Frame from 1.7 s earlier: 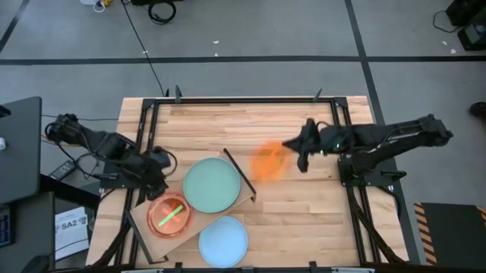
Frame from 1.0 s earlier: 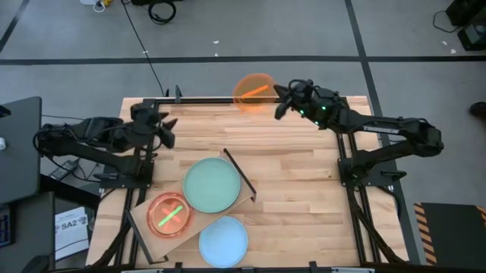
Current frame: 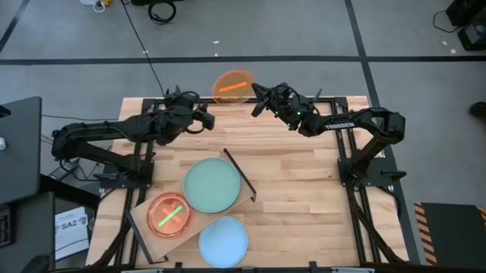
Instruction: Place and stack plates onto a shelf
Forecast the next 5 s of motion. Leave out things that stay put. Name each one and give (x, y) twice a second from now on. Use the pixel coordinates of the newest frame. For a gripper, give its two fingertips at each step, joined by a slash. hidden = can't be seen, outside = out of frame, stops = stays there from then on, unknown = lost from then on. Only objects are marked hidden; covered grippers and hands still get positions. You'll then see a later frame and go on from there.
translucent orange plate: (234, 87) (232, 89) (231, 91) (230, 93) (229, 93) (230, 91) (231, 90) (228, 89) (221, 104) (207, 147) (182, 190)
robot's left gripper: (199, 96)/(208, 101) (207, 91)/(217, 95) (205, 87)/(215, 90) (207, 88)/(213, 90) (210, 89)/(211, 89) (210, 89)/(210, 89) (210, 89)/(210, 89) (206, 86)/(206, 86) (203, 93)/(204, 93) (193, 137)/(193, 137) (174, 172)/(174, 173)
robot's right gripper: (253, 84)/(253, 84) (253, 84)/(253, 83) (249, 89)/(250, 89) (249, 89)/(250, 89) (249, 89)/(250, 89) (249, 89)/(250, 89) (247, 92)/(249, 89) (248, 96)/(252, 91) (266, 127)/(268, 122) (268, 137)/(270, 131) (266, 147)/(267, 140)

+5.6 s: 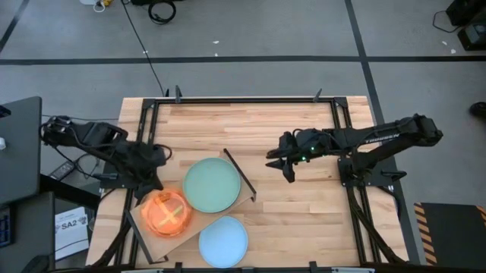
robot's left gripper: (163, 189)/(163, 189) (158, 190)/(158, 190) (161, 193)/(161, 194) (163, 191)/(163, 192) (162, 190)/(163, 193) (159, 185)/(161, 192) (163, 173)/(164, 180) (175, 157)/(174, 166) stops
robot's right gripper: (266, 165)/(266, 158) (268, 176)/(269, 169) (271, 184)/(273, 177) (272, 188)/(273, 180) (272, 188)/(273, 180) (272, 188)/(273, 180) (272, 188)/(273, 180) (266, 198)/(267, 191) (264, 230)/(263, 224) (275, 238)/(275, 231) (260, 234)/(264, 227)

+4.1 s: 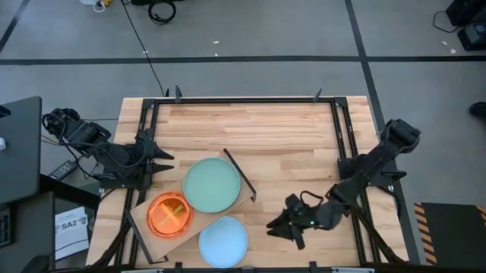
robot's right gripper: (267, 233)/(266, 227) (275, 235)/(276, 228) (256, 236)/(260, 229) (250, 235)/(254, 229) (248, 235)/(252, 228) (246, 236)/(250, 229) (241, 234)/(245, 228) (238, 235)/(242, 228) (238, 234)/(242, 228) (240, 232)/(241, 230) (243, 228)/(243, 228)

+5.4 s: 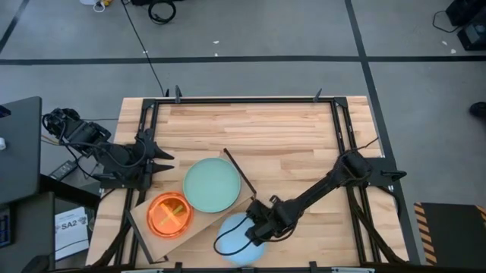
light blue plate: (241, 239) (270, 223) (257, 212) (244, 201) (232, 190) (224, 188) (217, 187) (211, 184) stops
robot's right gripper: (255, 219)/(255, 219) (282, 202)/(283, 202) (299, 186)/(300, 186) (294, 168)/(294, 168) (248, 169)/(249, 168) (222, 166)/(223, 166) (223, 163)/(223, 163) (222, 162)/(223, 161) (222, 158)/(223, 157) stops

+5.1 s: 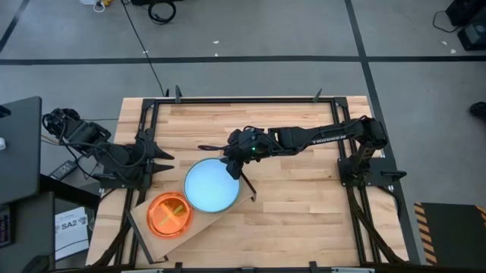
robot's left gripper: (175, 159)/(174, 167) (185, 153)/(185, 162) (197, 149)/(198, 159) (163, 119)/(163, 119) (163, 126)/(163, 126) (174, 138)/(174, 138) (180, 137)/(180, 137) (184, 137)/(184, 137) (186, 142)/(186, 143) (190, 147)/(190, 147) (191, 149)/(191, 150)
robot's right gripper: (221, 161)/(224, 155) (206, 151)/(208, 144) (206, 156)/(206, 150) (252, 139)/(252, 138) (304, 129)/(304, 129) (320, 134)/(320, 134) stops

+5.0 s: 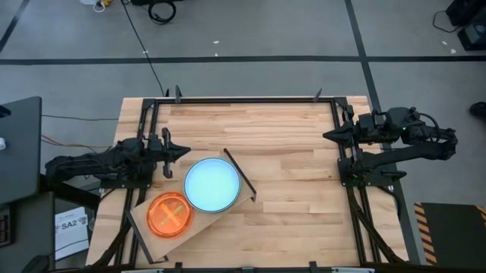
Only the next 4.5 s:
robot's right gripper: (322, 136)/(322, 136) (322, 136)/(322, 136) (324, 139)/(324, 138) (325, 144)/(325, 144) (316, 147)/(316, 147) (307, 152)/(307, 151) (303, 156)/(303, 156) stops

